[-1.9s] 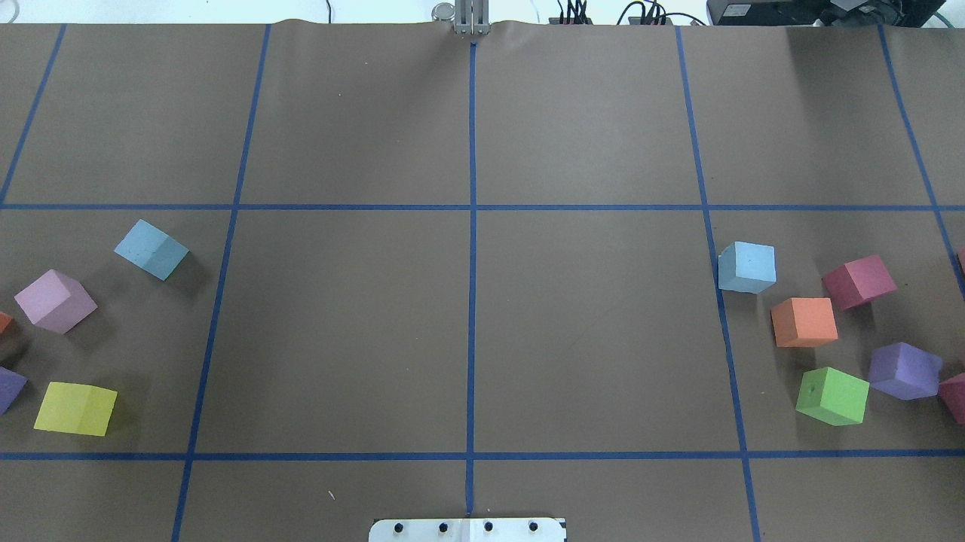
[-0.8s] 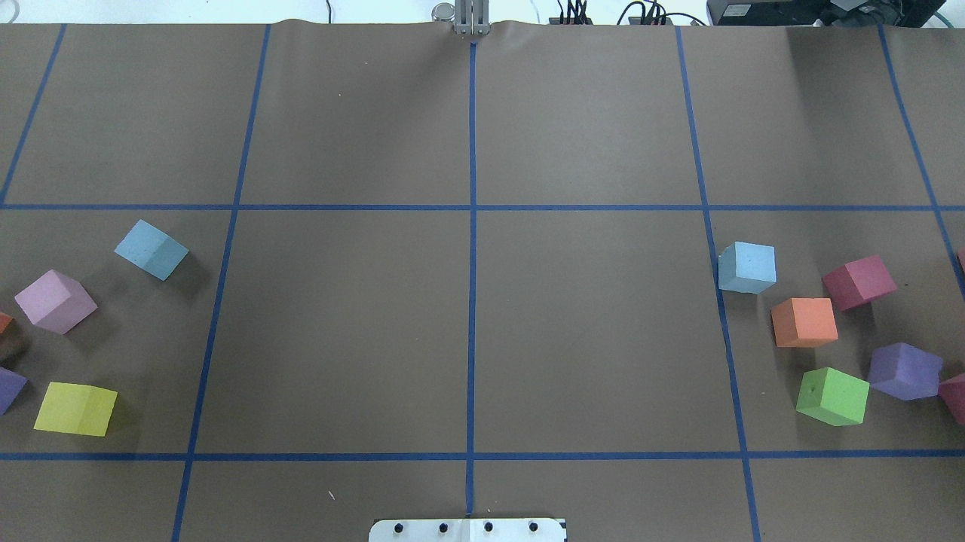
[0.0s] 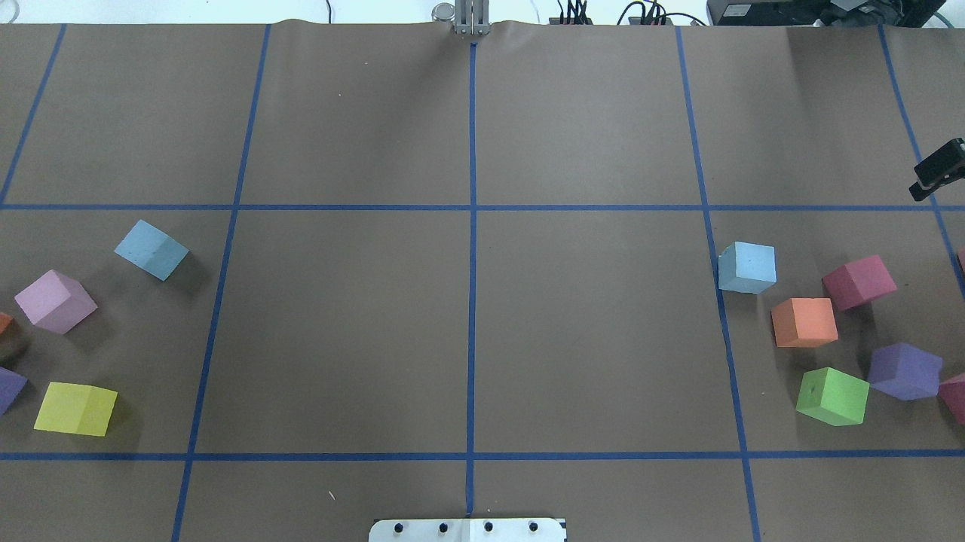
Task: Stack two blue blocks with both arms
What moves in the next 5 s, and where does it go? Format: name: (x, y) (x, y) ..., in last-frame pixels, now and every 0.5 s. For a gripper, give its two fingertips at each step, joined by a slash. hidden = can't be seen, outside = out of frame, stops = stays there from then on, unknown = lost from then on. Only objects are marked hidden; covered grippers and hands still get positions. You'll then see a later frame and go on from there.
robot's left gripper: outside outside/(43, 151) (28, 149)/(88, 153) (81, 159)/(136, 165) (102, 168)/(155, 173) (102, 169)/(155, 175) (102, 170)/(155, 176) (107, 177)/(160, 183) (110, 189)/(161, 197) stops
robot's right gripper: (915, 196)/outside (841, 200)/(902, 199) (770, 218)/(830, 224) (740, 227)/(799, 235) (730, 241)/(788, 247) (723, 252)/(780, 254) (720, 252)/(775, 254) (723, 254)/(778, 256) (725, 259)/(780, 262) (716, 266)/(766, 270) (720, 268)/(760, 270)

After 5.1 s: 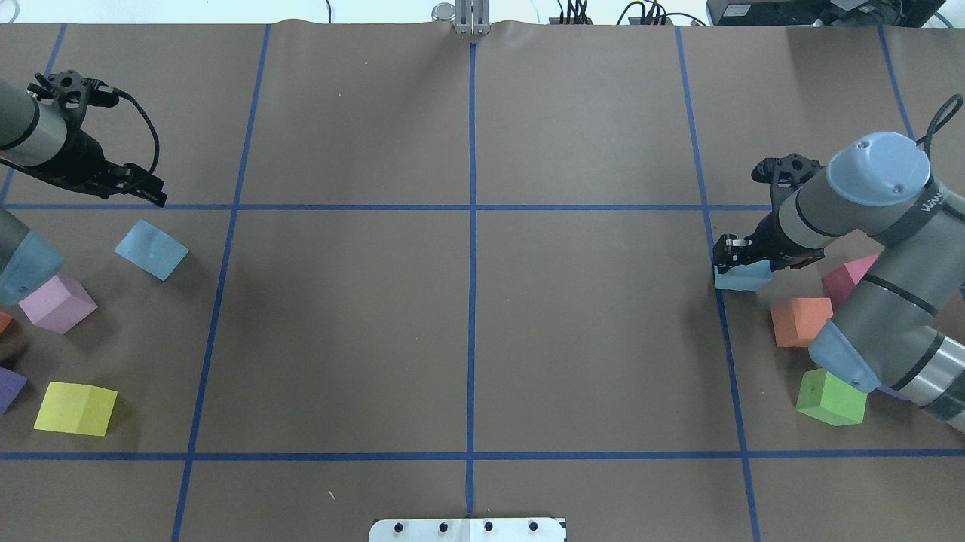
light blue block: (742, 267) (735, 259) (716, 250) (650, 256) (588, 260) (536, 260) (508, 266) (489, 269) (480, 274) stops
light blue block: (151, 250) (151, 250) (151, 250) (151, 250) (151, 250) (151, 250) (154, 253) (167, 254) (190, 244) (213, 233) (239, 216)
robot's left gripper: (110, 193)/(162, 202) (110, 200)/(160, 210) (125, 205)/(174, 220) (129, 219)/(176, 238) (125, 223)/(171, 243) (130, 229)/(175, 250) (146, 240)/(175, 254) (159, 248)/(186, 259) (184, 239)/(215, 244) (203, 226)/(236, 229) (226, 211)/(261, 210)
robot's right gripper: (721, 268)/(759, 270) (718, 261)/(751, 263) (700, 250)/(735, 252) (629, 257)/(665, 258) (569, 257)/(606, 262) (519, 255)/(556, 262) (490, 262)/(526, 268) (467, 266)/(502, 271) (461, 277)/(495, 279) (458, 277)/(492, 279) (443, 264)/(499, 268)

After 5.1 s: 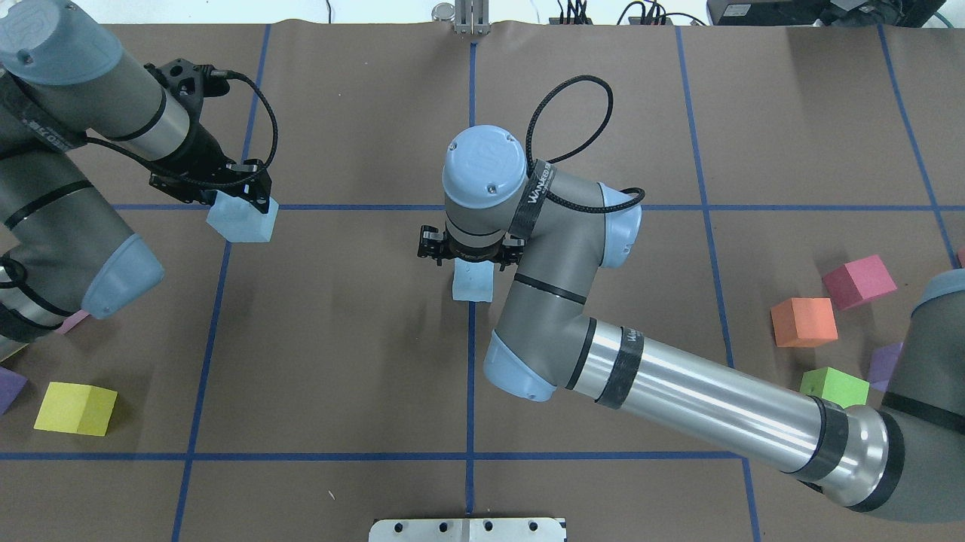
light blue block: (243, 214) (277, 211) (341, 213) (405, 212) (445, 236) (465, 249) (468, 254) stops
robot's left gripper: (229, 208)/(265, 207) (262, 205)/(298, 203) (328, 205)/(367, 203) (391, 202)/(429, 200) (427, 228)/(464, 229) (452, 237)/(489, 237) (448, 240)/(485, 241) (451, 250)/(488, 250) (451, 250)/(492, 251) (442, 244)/(502, 245) (414, 199)/(475, 201)
robot's right gripper: (444, 261)/(500, 265) (505, 231)/(562, 237) (592, 207)/(648, 209) (626, 200)/(682, 199) (630, 201)/(687, 200) (630, 202)/(686, 201) (628, 203)/(685, 201) (627, 204)/(683, 202) (625, 205)/(681, 204) (624, 204)/(680, 203) (645, 180)/(702, 180)

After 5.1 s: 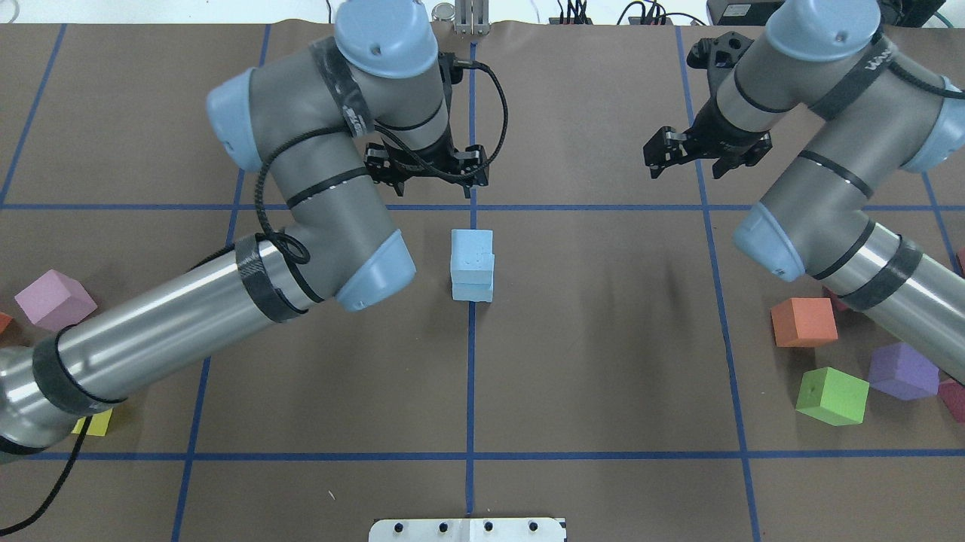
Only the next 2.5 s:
robot's left gripper: (404, 190)/(465, 192) (285, 125)/(344, 136) (67, 57)/(122, 80) outside outside outside
robot's right gripper: (656, 174)/(713, 174) (757, 154)/(816, 148) (809, 151)/(871, 147) (887, 179)/(950, 175) (963, 212)/outside outside

